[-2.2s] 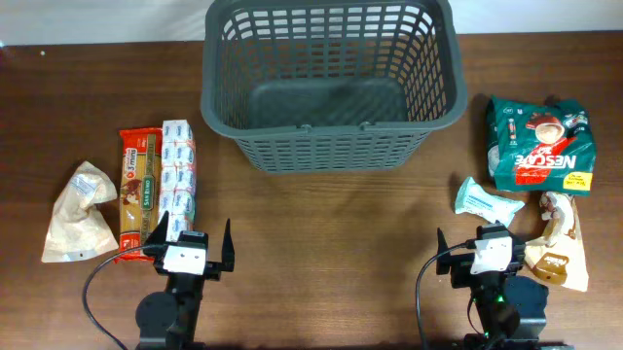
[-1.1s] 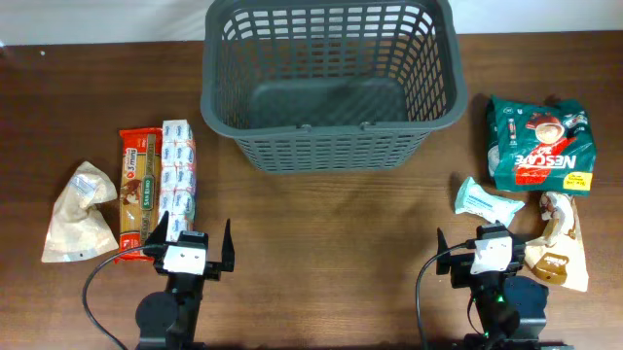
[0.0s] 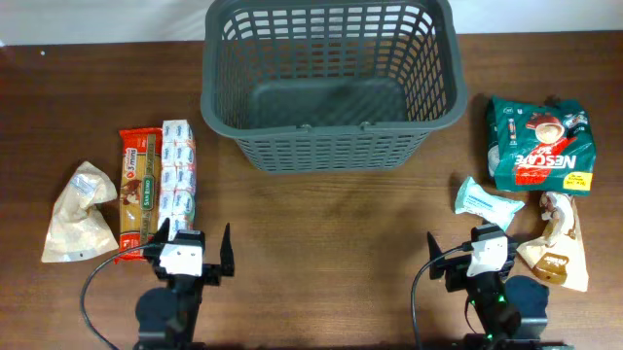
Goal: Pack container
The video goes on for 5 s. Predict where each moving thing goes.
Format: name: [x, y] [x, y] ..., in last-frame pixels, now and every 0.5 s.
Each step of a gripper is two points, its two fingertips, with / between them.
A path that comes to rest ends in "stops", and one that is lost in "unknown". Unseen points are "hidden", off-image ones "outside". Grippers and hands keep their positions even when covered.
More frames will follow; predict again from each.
green Nescafe coffee bag: [541, 146] [541, 146] [541, 146] [541, 146] [541, 146] [542, 145] [547, 145] [552, 144] [553, 142] [485, 113] [417, 84]
robot's left gripper: [173, 222]/[225, 226] [147, 187]/[204, 187] [160, 158]/[213, 160] [152, 160]/[205, 160] stops
robot's right gripper: [429, 234]/[479, 222] [450, 199]/[505, 184] [493, 121]/[560, 116] [526, 106]/[582, 120] [493, 128]/[538, 138] [498, 142]/[529, 146] [499, 145]/[533, 150] [511, 150]/[537, 154] [524, 151]/[527, 151] [558, 64]/[560, 65] [455, 9]/[458, 8]

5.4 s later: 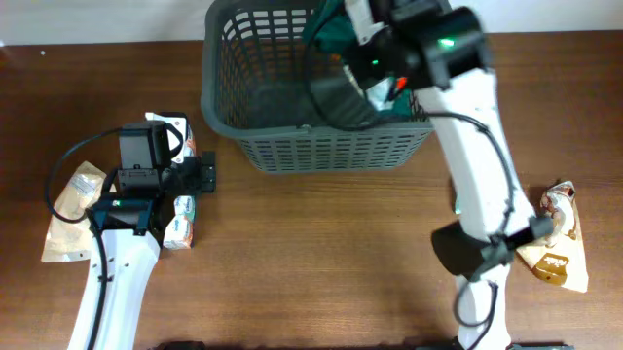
green Nescafe coffee bag: [362, 60] [356, 76] [351, 93] [349, 99] stops
cream and brown snack pouch: [557, 240] [557, 240] [557, 240] [557, 240] [557, 240] [557, 240] [560, 215] [598, 115] [471, 46] [366, 60] [346, 92]
robot's right gripper: [362, 57]/[364, 55] [343, 101]/[348, 98] [349, 74]/[379, 57] [614, 63]/outside [559, 201]/[600, 221] [535, 218]/[577, 238] [554, 235]/[554, 235] [610, 120]/[610, 120] [436, 20]/[436, 20] [351, 58]/[351, 58] [342, 84]/[358, 70]

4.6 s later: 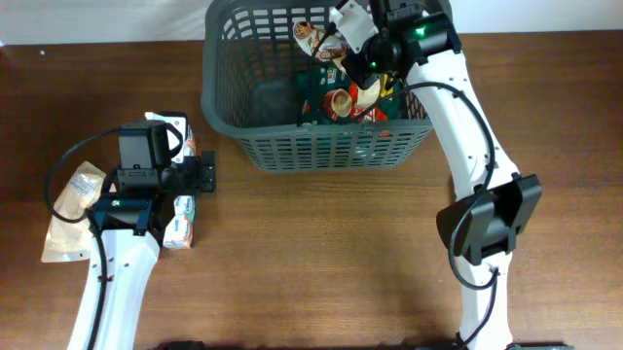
cream and brown snack pouch: [345, 62] [347, 99] stops
small light teal packet: hidden hidden [488, 204] [488, 204] [488, 204] [488, 204] [488, 203] [489, 201] [455, 146] [414, 78] [361, 58]
robot's right gripper: [350, 61]/[350, 61] [341, 86]/[361, 68] [479, 13]/outside [536, 147]/[581, 157] [493, 180]/[530, 182] [482, 193]/[516, 178] [472, 212]/[498, 194] [482, 209]/[488, 205] [493, 143]/[496, 143] [457, 32]/[460, 31] [363, 61]/[365, 59]

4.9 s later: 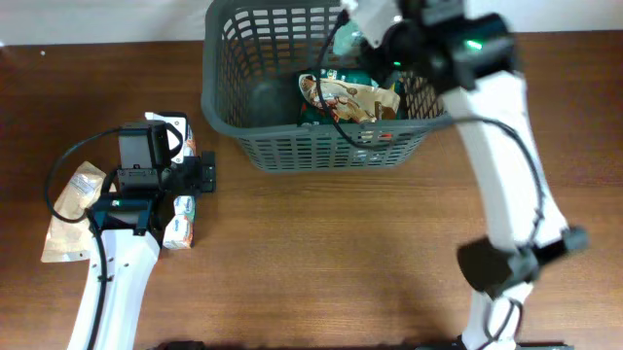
small light teal packet: [360, 47] [370, 77] [385, 81] stops
Kleenex tissue multipack: [177, 184] [177, 184] [177, 184] [177, 184] [177, 184] [177, 184] [184, 184] [165, 154] [144, 46] [311, 20] [334, 62]
robot's left gripper: [152, 160]/[205, 160] [152, 160]/[205, 160] [152, 160]/[205, 160] [153, 159]/[205, 160] [103, 149]/[161, 145] [140, 174]/[182, 170] [178, 183]/[203, 182] [169, 157]/[176, 156] [146, 12]/[156, 16] [313, 13]/[315, 24] [333, 57]/[334, 71]
robot's right gripper: [366, 48]/[368, 45] [352, 86]/[377, 61] [506, 14]/outside outside stops

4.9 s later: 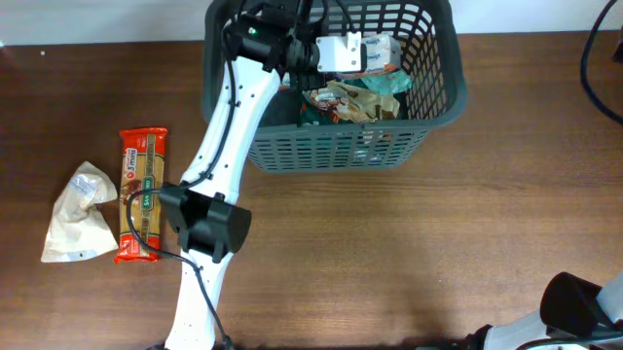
Kleenex tissue multipack: [336, 60] [323, 71] [316, 66] stops
red and yellow spaghetti pack: [140, 194] [140, 194] [140, 194] [140, 194] [140, 194] [141, 191] [125, 157] [128, 42] [289, 36] [330, 71] [331, 94]
robot's left gripper: [333, 58]/[334, 67] [301, 22]/[320, 68] [77, 31]/[140, 66] [120, 194]/[162, 193] [123, 193]/[161, 191] [134, 197]/[161, 195] [131, 172]/[134, 172] outside [312, 25]/[313, 30] [331, 69]/[333, 86] [288, 3]/[312, 48]

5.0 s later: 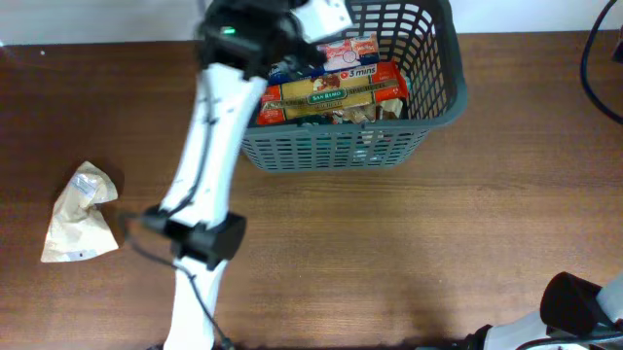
plain beige paper pouch: [80, 216] hidden [80, 215] [80, 213] [75, 199] [54, 135] [92, 60] [264, 21] [338, 61] [333, 101] [331, 115]
robot's left gripper: [288, 3]/[312, 48] [17, 7]/[99, 46] [43, 182]/[96, 182] [59, 211]/[102, 205] [61, 220]/[97, 216] [72, 187]/[72, 187] [72, 28]/[72, 28] outside [332, 57]/[332, 57] [332, 48]/[345, 95] outside/[250, 4]

